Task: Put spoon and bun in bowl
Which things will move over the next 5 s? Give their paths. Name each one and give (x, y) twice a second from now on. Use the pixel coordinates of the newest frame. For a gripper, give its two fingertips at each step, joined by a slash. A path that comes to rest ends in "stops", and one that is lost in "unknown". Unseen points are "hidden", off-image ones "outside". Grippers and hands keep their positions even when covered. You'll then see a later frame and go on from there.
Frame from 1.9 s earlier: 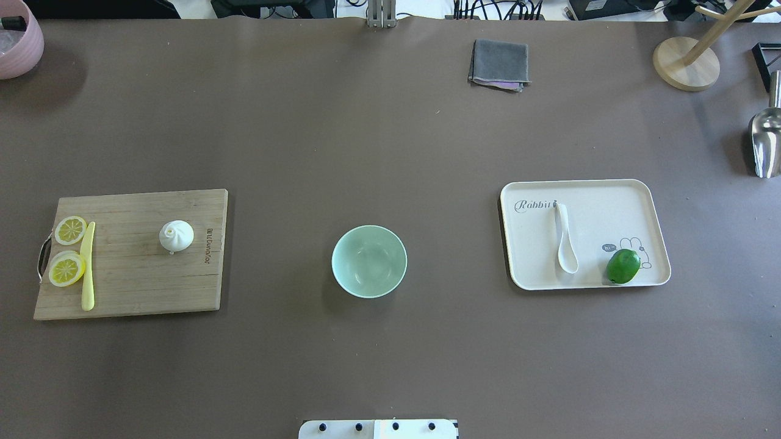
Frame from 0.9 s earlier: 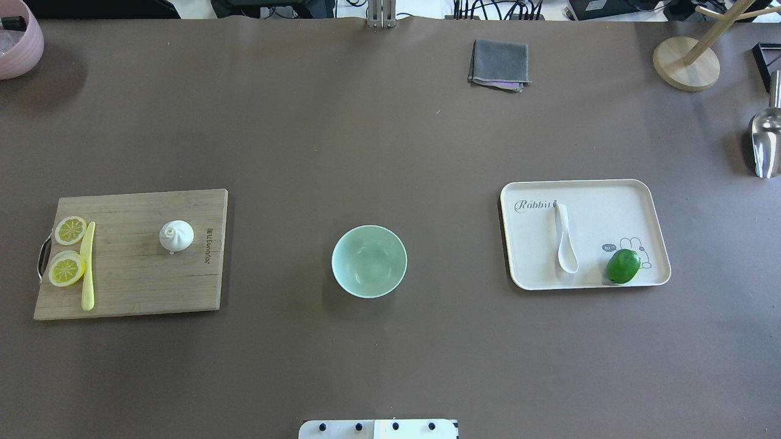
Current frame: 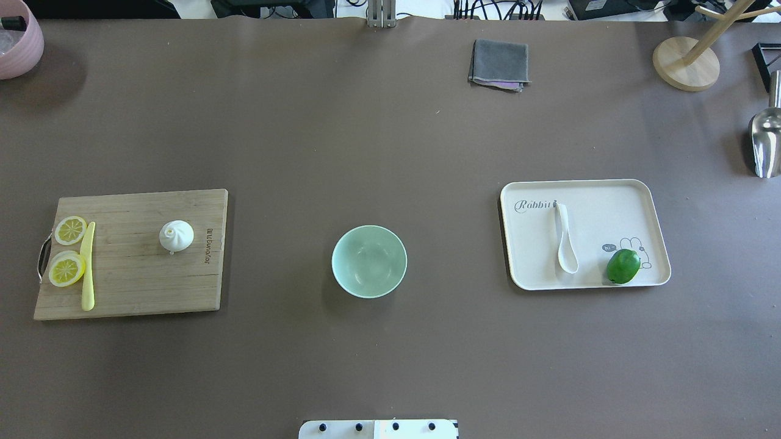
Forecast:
white ceramic spoon: (566, 240) (566, 240) (566, 240) (566, 240) (565, 240) (563, 239) (559, 238) (484, 231) hidden hidden hidden
robot's right gripper: outside (651, 153)/(701, 140) (556, 199)/(600, 194) (550, 215)/(578, 213) (548, 221)/(571, 220) (554, 222)/(568, 222) (548, 221)/(556, 220) (481, 206)/(490, 208) (406, 214)/(414, 218) (386, 221)/(394, 225) (377, 213)/(400, 223)

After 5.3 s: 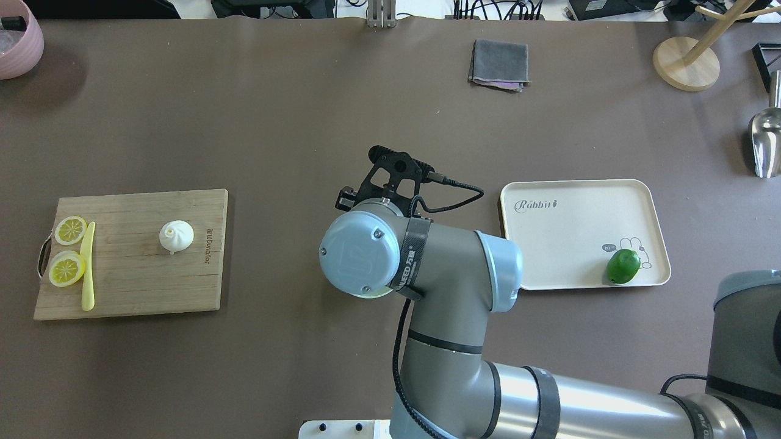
white steamed bun: (177, 235) (177, 235) (177, 235) (177, 235) (177, 235) (180, 235) (187, 233) (244, 225) (298, 231) (331, 256) (364, 282)
robot's left gripper: outside outside (5, 157)/(48, 162) (120, 206)/(164, 209) (147, 220)/(191, 225) (161, 224)/(202, 229) (183, 226)/(194, 227) (237, 207)/(242, 208) (326, 221)/(335, 221) (354, 244)/(374, 243) (306, 206)/(353, 205)
robot's right gripper: (369, 199)/(411, 215) (437, 167)/(489, 172) (573, 135)/(627, 127) (681, 142)/(732, 128) (712, 152)/(760, 138) stops

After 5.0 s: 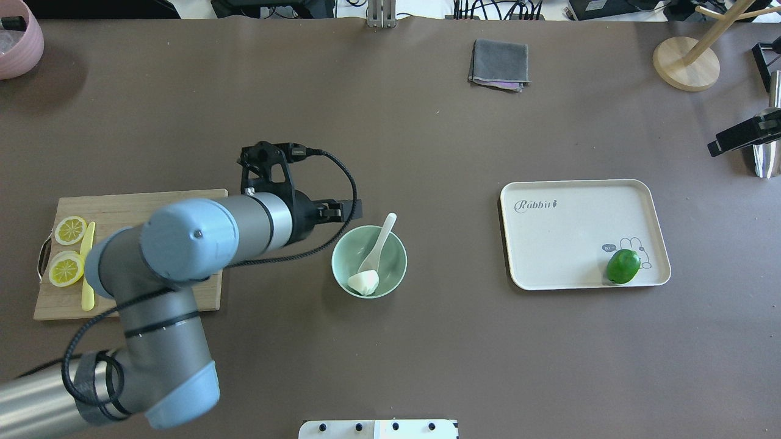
robot's left gripper: (308, 207)/(355, 206) (157, 96)/(208, 109) outside/(32, 62) outside outside outside outside outside outside outside outside
robot's right gripper: (713, 150)/(762, 137) (731, 140)/outside (737, 132)/outside (738, 135)/outside (742, 151)/outside (733, 164)/outside (751, 170)/outside (764, 175)/outside outside outside outside

